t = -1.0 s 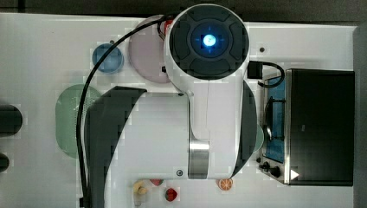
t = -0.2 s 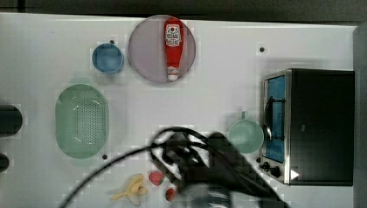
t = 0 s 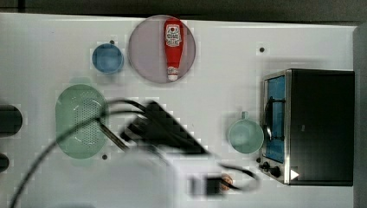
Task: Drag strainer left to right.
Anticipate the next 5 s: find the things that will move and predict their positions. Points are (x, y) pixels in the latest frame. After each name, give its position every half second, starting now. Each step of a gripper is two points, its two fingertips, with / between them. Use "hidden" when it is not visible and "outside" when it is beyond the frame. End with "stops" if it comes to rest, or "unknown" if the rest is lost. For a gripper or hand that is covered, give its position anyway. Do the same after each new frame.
green oval strainer: (82, 121) (82, 121) (82, 121) (82, 121) (86, 121) (93, 122) (99, 121) (130, 123) (160, 118) (190, 118) (197, 120)
gripper: (179, 161)/(146, 129) (109, 151)/(90, 123) (69, 151)/(59, 125) (82, 142)/(79, 117) (101, 135)/(100, 112) (112, 137)/(113, 115) (118, 131)/(119, 108) (147, 135)/(149, 112) (175, 131)/(177, 108) (205, 133)/(207, 110) (213, 131)/(214, 108)

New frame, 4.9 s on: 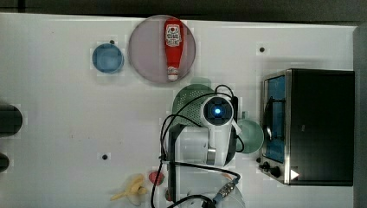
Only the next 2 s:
gripper: (212, 132)/(213, 109) (214, 133)/(207, 111) (211, 127)/(194, 103) (214, 146)/(189, 112) (218, 157)/(190, 122)

